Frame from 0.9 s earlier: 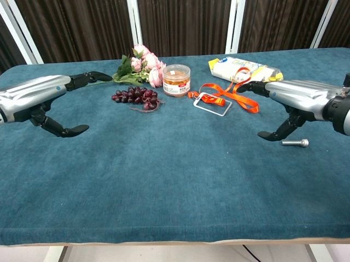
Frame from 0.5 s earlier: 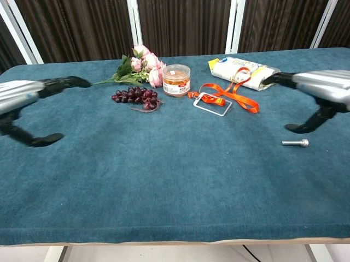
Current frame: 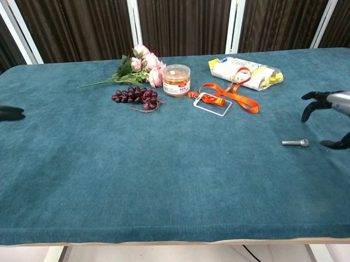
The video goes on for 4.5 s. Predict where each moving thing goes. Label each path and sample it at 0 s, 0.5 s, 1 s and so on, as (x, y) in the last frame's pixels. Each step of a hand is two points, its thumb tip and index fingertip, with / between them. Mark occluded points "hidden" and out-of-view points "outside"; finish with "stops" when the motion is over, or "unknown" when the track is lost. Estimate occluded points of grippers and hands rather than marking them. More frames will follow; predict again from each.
silver metal bolt: (296, 143) (296, 143) (297, 145) (297, 144) (301, 136) (302, 132) (298, 134) (304, 140) (314, 139) (313, 138)
left robot hand: (0, 166)/(25, 117) (0, 170)/(22, 121) (0, 171)/(21, 123) (0, 171)/(19, 122) (0, 172)/(19, 123) (0, 174)/(23, 126) stops
right robot hand: (320, 142)/(304, 121) (293, 153)/(284, 140) (289, 152)/(286, 145) (288, 148)/(289, 144) (292, 137)/(292, 133) (295, 132)/(296, 127) (293, 131)/(294, 127) (300, 136)/(300, 132) (317, 133)/(316, 130) (324, 126)/(313, 112)

